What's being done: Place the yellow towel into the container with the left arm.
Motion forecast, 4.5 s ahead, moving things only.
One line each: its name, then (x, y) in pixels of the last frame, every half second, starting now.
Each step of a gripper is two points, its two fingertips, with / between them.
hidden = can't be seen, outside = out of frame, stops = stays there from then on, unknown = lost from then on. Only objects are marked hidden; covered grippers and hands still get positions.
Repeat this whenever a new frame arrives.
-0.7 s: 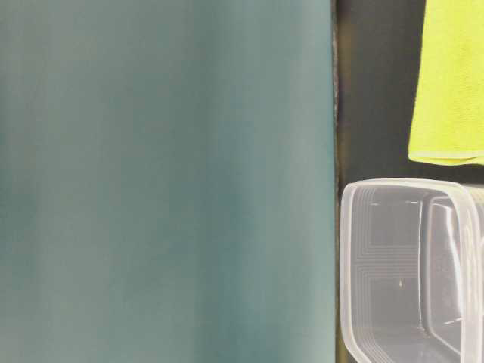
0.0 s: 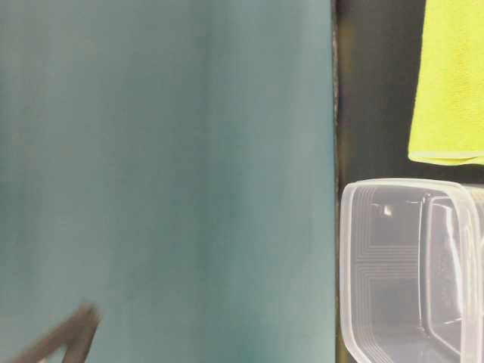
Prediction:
yellow towel: (452, 82) (452, 82) (452, 82) (458, 81) (444, 81) (327, 119) (202, 255) (291, 266) (380, 276) (436, 283)
black robot gripper: (88, 306)/(97, 315) (241, 160)/(246, 170) (395, 16)/(396, 28) (462, 16)/(464, 30) (454, 26)/(454, 40) (293, 92)/(293, 102) (157, 248)/(161, 258) (179, 258)/(187, 273) (202, 268)/(212, 288) (216, 274)/(228, 298)

